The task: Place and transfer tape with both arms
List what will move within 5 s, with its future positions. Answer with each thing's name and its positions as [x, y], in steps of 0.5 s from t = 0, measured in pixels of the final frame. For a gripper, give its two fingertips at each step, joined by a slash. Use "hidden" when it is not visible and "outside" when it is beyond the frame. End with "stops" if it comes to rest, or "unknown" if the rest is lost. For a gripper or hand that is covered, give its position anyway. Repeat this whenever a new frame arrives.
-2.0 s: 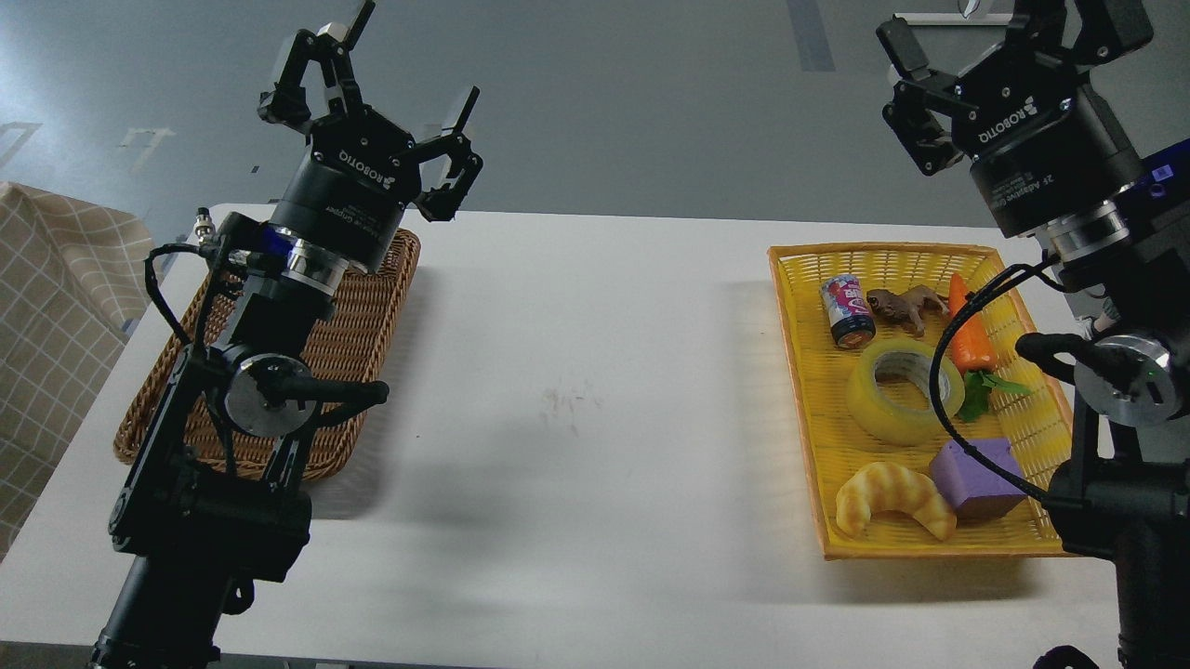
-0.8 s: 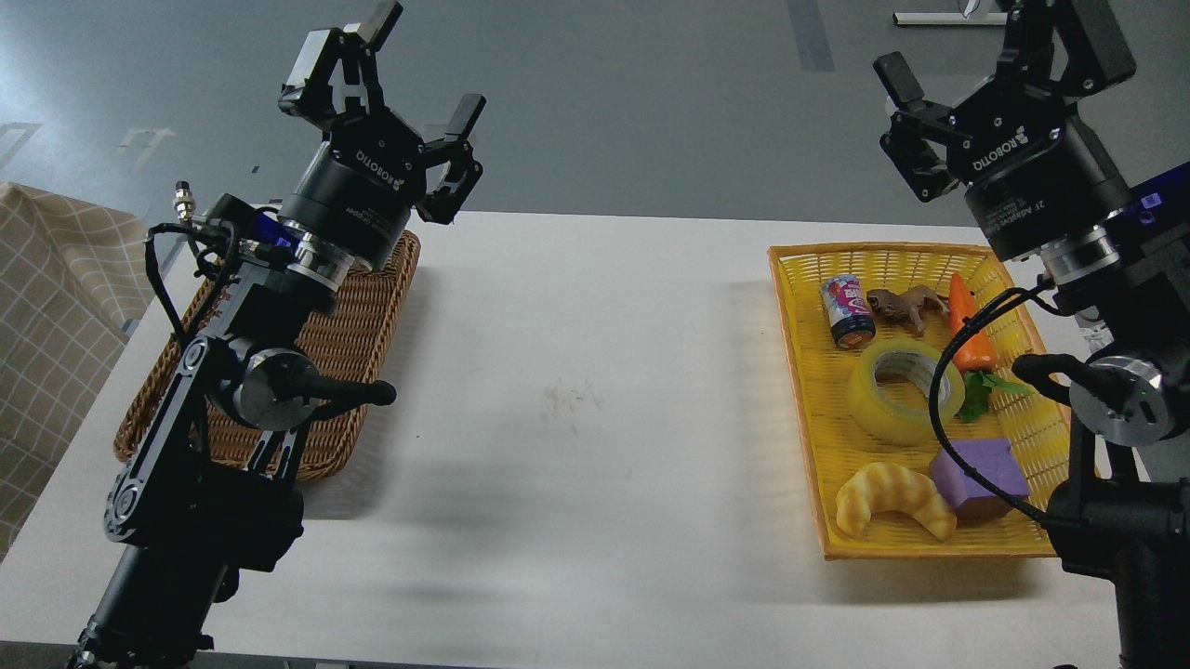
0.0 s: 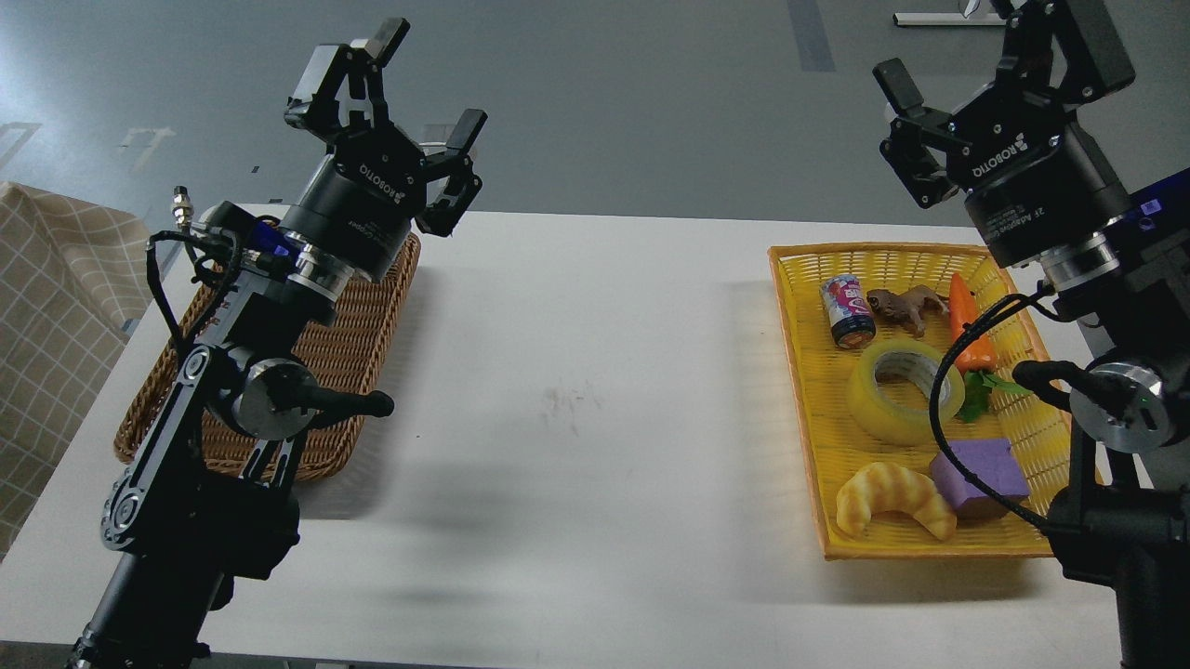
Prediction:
robot's left gripper: [398, 24]/[472, 107] [394, 21]/[468, 104] [396, 13]/[471, 98] [393, 13]/[469, 97] [396, 19]/[470, 102] [395, 23]/[469, 106] [391, 30]/[463, 111] [391, 32]/[463, 113] [383, 39]/[456, 119] [385, 41]/[458, 120] [390, 47]/[461, 126]
robot's right gripper: outside/[890, 55] outside/[889, 62] outside/[958, 10] outside outside/[1107, 51] [1012, 211]/[1082, 236] [933, 295]/[996, 312] [938, 352]/[1003, 360] [928, 367]/[991, 372] [910, 371]/[972, 373] [917, 378]/[972, 381]

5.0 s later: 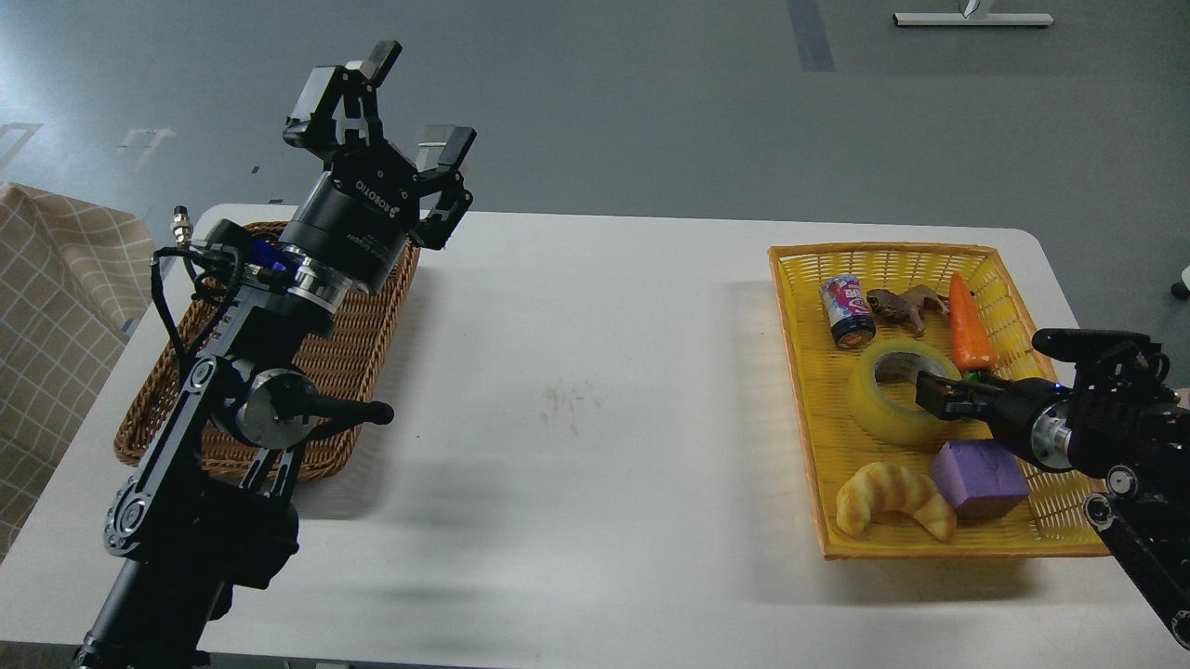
yellow tape roll: [905, 390] [905, 390] [905, 390] [904, 390] [899, 385] [874, 319] [768, 253] [637, 325] [607, 366] [612, 384] [612, 401]
robot's right gripper: [917, 378]/[973, 381] [919, 379]/[962, 381] [924, 376]/[957, 378] [924, 370]/[951, 372] [929, 373]/[940, 374] [924, 289]/[934, 288] [754, 217]/[764, 215] [663, 301]/[671, 297] [634, 344]/[643, 339] [637, 363]/[647, 358] [634, 380]/[649, 372]

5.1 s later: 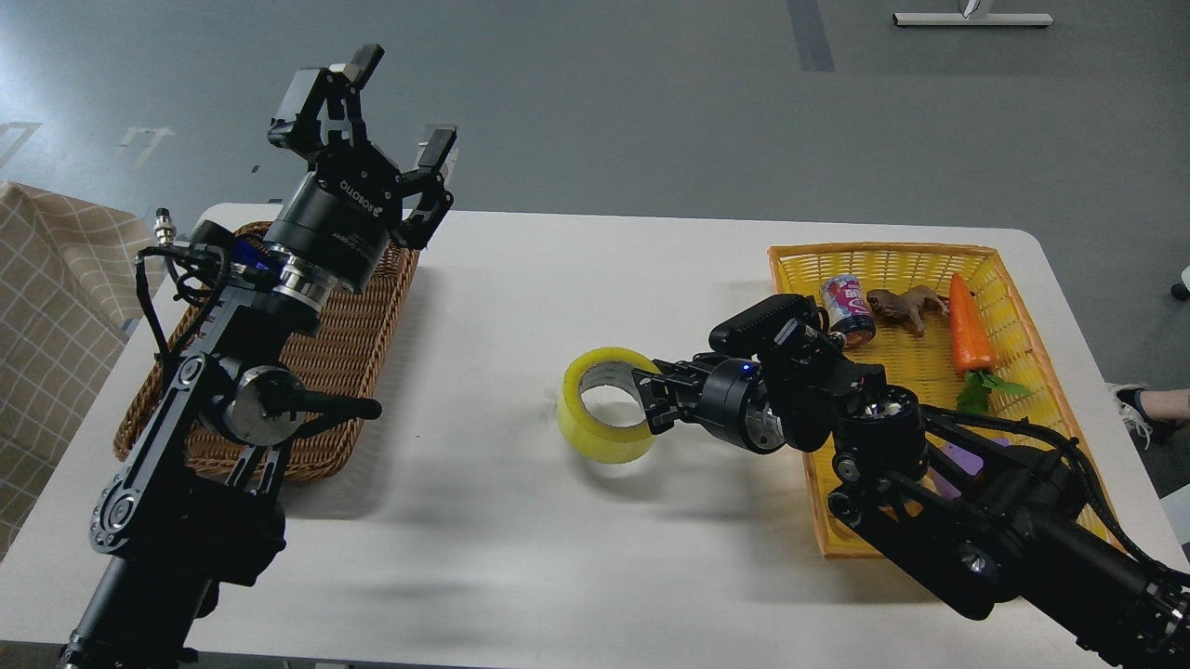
yellow tape roll: [612, 403] [620, 413] [625, 429] stops
robot's left gripper: [371, 49]/[441, 127] [368, 46]/[438, 124] [363, 42]/[433, 122] [347, 13]/[418, 97] outside/[381, 42] outside/[386, 48] [537, 136]/[504, 165] [591, 314]/[532, 295] [598, 360]/[541, 335] [606, 376]/[550, 348] [622, 381]/[566, 351]
robot's right gripper: [634, 380]/[650, 372] [630, 395]/[667, 376] [631, 368]/[695, 342] [707, 246]/[777, 239] [837, 40]/[810, 123] outside/[852, 24] outside/[860, 42] outside/[895, 32] outside/[907, 47] outside/[916, 56] outside/[924, 78]

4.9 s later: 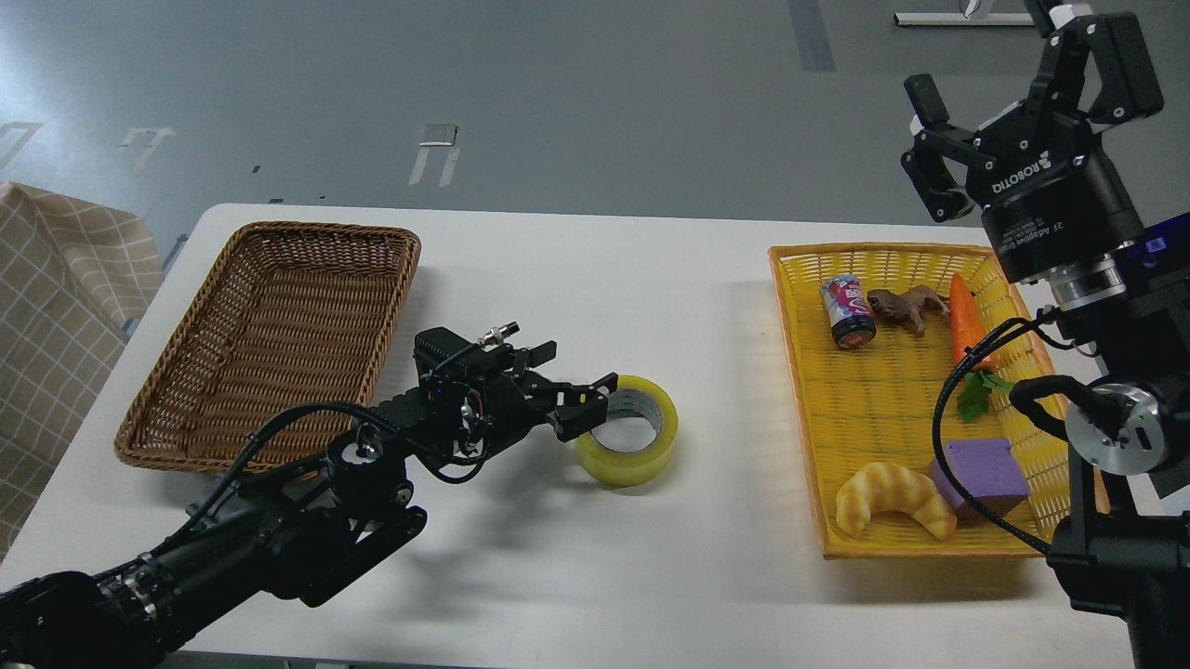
yellow tape roll: [625, 429] [625, 429] [625, 430] [621, 432] [619, 413] [619, 386] [600, 320] [554, 253] [455, 173] [378, 216] [328, 265]
robot's left gripper: [619, 380]/[563, 350] [621, 397]/[566, 366] [622, 404]/[568, 374] [606, 400]/[585, 388] [598, 390]/[584, 382] [602, 354]/[589, 346] [572, 290]/[558, 284] [516, 219]/[502, 216] [410, 138]/[395, 138] [345, 194]/[330, 193] [290, 254]/[275, 252]
robot's right gripper: outside/[924, 74] [1023, 13]/[921, 100] [1031, 13]/[929, 100] [1026, 32]/[929, 117] [1020, 55]/[929, 137] [1020, 59]/[931, 140] [1018, 51]/[929, 133] [1021, 61]/[937, 143] [1003, 78]/[923, 157] [992, 89]/[916, 167] [991, 94]/[914, 171]

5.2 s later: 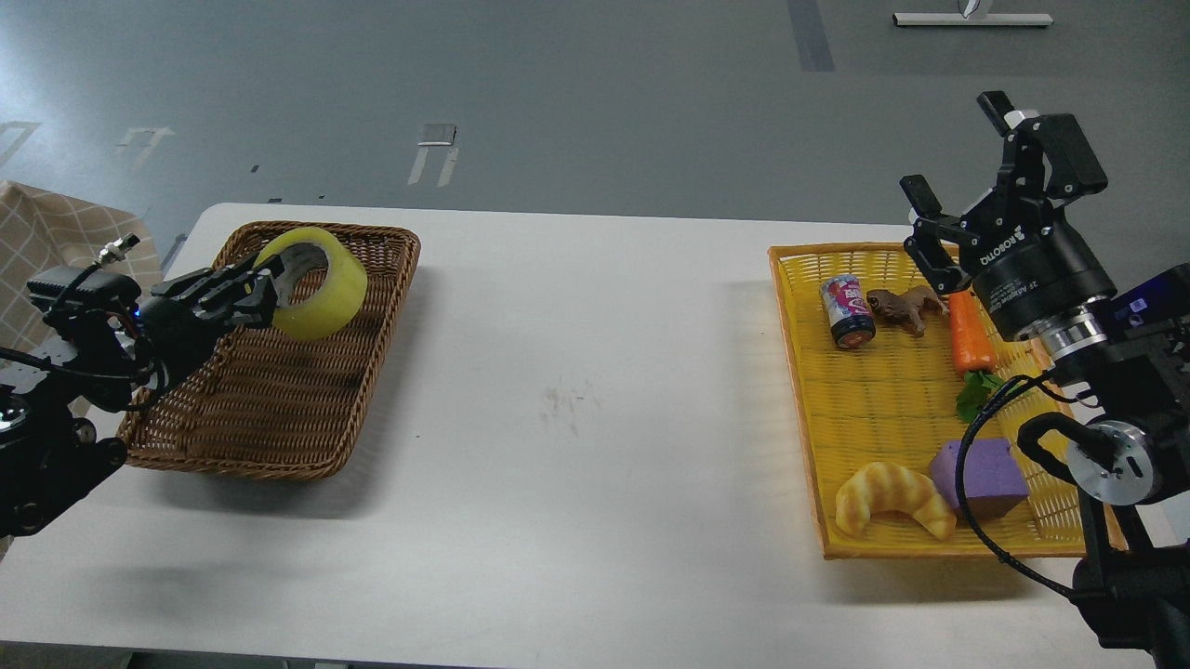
yellow tape roll: [310, 282] [301, 299] [303, 310] stops
robot's left gripper: [272, 267]/[255, 264] [269, 280]/[249, 277] [286, 287]/[227, 275] [294, 144]/[246, 163] outside/[346, 31] outside/[436, 3] outside/[428, 74] outside/[442, 78] stops
robot's right gripper: [991, 94]/[914, 171] [988, 103]/[912, 179] [987, 117]/[912, 192] [991, 112]/[915, 188] [994, 101]/[918, 178] [1010, 19]/[924, 106] [980, 5]/[896, 94] outside/[883, 76] outside/[878, 67] outside/[879, 66] outside/[881, 60]

